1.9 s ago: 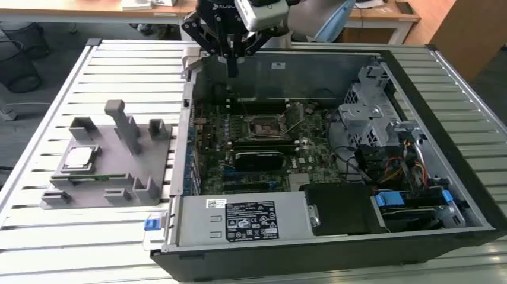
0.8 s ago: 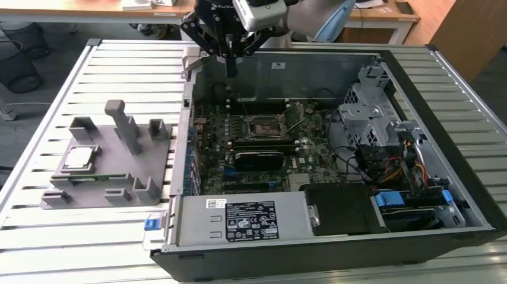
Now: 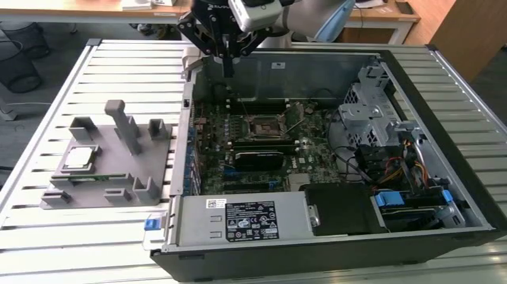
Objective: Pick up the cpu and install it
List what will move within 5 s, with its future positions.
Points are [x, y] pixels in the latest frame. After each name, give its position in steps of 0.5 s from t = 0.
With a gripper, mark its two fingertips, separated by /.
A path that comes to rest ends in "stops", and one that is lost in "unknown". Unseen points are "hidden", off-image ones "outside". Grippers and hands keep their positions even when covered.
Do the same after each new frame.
gripper: [230, 77]/[230, 77] [228, 78]/[227, 78] [224, 78]/[223, 78] [219, 78]/[218, 78] [213, 78]/[213, 78] [209, 78]/[209, 78] [205, 78]/[205, 78] [202, 78]/[201, 78] [200, 78]/[199, 78] [196, 78]/[196, 78] [184, 78]/[184, 78]

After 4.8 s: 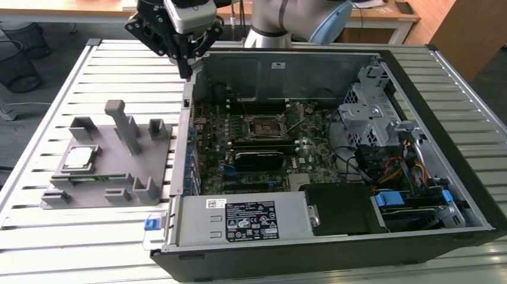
gripper: [192, 78]/[191, 78] [178, 78]/[178, 78] [170, 78]/[169, 78] [158, 79]/[158, 78] [144, 78]/[143, 78] [129, 78]/[129, 78] [115, 78]/[114, 78] [99, 78]/[98, 78] [95, 79]/[95, 79] [84, 80]/[84, 80] [69, 82]/[68, 82]

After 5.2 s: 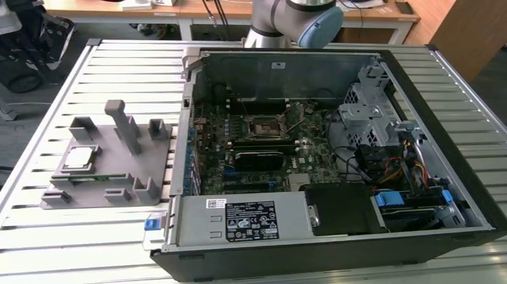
gripper: [62, 83]/[62, 83] [47, 84]/[46, 84] [37, 84]/[36, 84] [36, 84]/[35, 84] [36, 85]/[36, 85] [38, 89]/[38, 89] [40, 94]/[39, 94] [42, 98]/[41, 98] [44, 101]/[43, 101] [45, 103]/[45, 103] [52, 107]/[43, 107]

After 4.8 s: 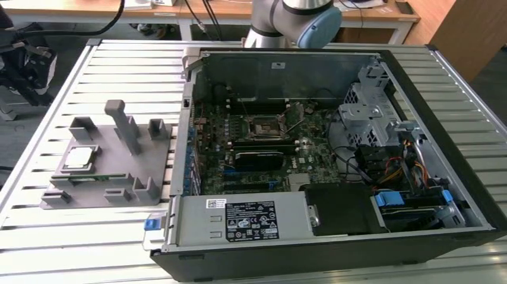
gripper: [49, 105]/[44, 105] [57, 110]/[40, 110] [62, 115]/[35, 115] [63, 120]/[36, 120] [65, 123]/[37, 124] [65, 123]/[38, 124] [66, 126]/[39, 126] [68, 130]/[41, 131] [73, 134]/[47, 134] [77, 136]/[48, 137] [83, 137]/[44, 138]

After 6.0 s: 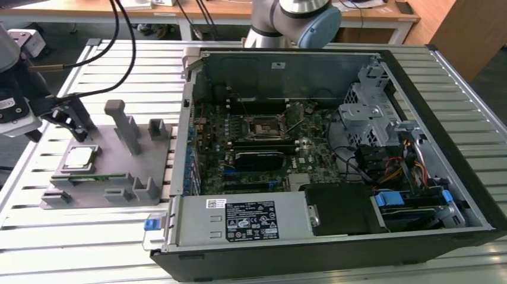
gripper: [83, 141]/[43, 141] [85, 144]/[45, 144] [87, 147]/[48, 147] [88, 147]/[49, 148] [90, 150]/[51, 150] [92, 152]/[54, 153] [93, 155]/[56, 155] [96, 156]/[59, 156] [97, 158]/[61, 158] [96, 159]/[64, 159] [95, 160]/[66, 160]

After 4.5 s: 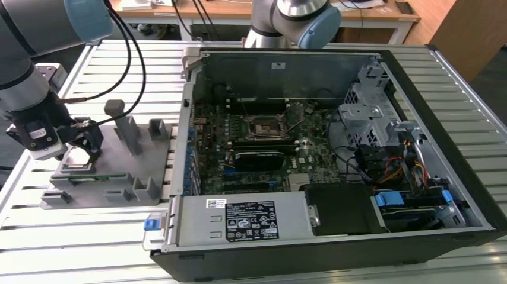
gripper: [96, 159]/[64, 159] [95, 160]/[66, 160] [94, 160]/[67, 160] [93, 160]/[69, 160] [92, 160]/[70, 161] [92, 160]/[69, 160] [94, 160]/[68, 160] [94, 160]/[68, 160] [92, 160]/[70, 161] [91, 158]/[68, 159] [87, 154]/[65, 154]

